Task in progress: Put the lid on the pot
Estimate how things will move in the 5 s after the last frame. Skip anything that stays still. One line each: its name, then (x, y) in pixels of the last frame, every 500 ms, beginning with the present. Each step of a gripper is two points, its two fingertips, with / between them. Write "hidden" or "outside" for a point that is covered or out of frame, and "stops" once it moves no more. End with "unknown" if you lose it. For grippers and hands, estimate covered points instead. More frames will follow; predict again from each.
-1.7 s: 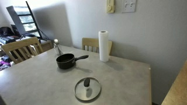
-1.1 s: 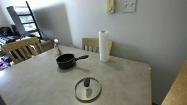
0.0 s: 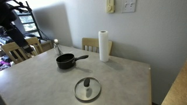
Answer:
gripper: (31, 51)/(25, 43) (36, 50)/(28, 45) (57, 57)/(42, 57) (67, 62)/(51, 62) (69, 64)/(54, 64) (77, 71)/(62, 72) (86, 72)/(71, 72) (90, 78)/(75, 77) (89, 79)/(75, 78) (93, 82)/(80, 81) (94, 83)/(82, 81)

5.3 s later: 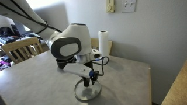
glass lid with black knob: (87, 88) (88, 89) (89, 86) (89, 77) (89, 69) (84, 63) (77, 59) (69, 55) stops
gripper: (94, 84)/(86, 82) (92, 84)/(87, 83) (93, 81)/(88, 80) (95, 70)/(89, 70) (93, 62)/(87, 63) (86, 56)/(82, 57) (74, 50)/(70, 51) (71, 50)/(67, 51) (70, 51)/(66, 51) (71, 50)/(67, 51) (72, 49)/(68, 50)

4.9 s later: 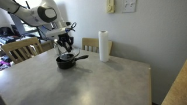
glass lid with black knob: (70, 54) (70, 54) (69, 54) (68, 54) (66, 54) (66, 55) (65, 56) (65, 56) stops
gripper: (72, 49)/(68, 50) (72, 49)/(68, 50) (71, 49)/(67, 50) (70, 49)/(66, 50) (68, 50)/(64, 51) (67, 50)/(63, 51) (66, 51)/(63, 52) (66, 52)/(62, 53) (66, 53)/(63, 53) (67, 53)/(62, 54) (68, 50)/(60, 51)

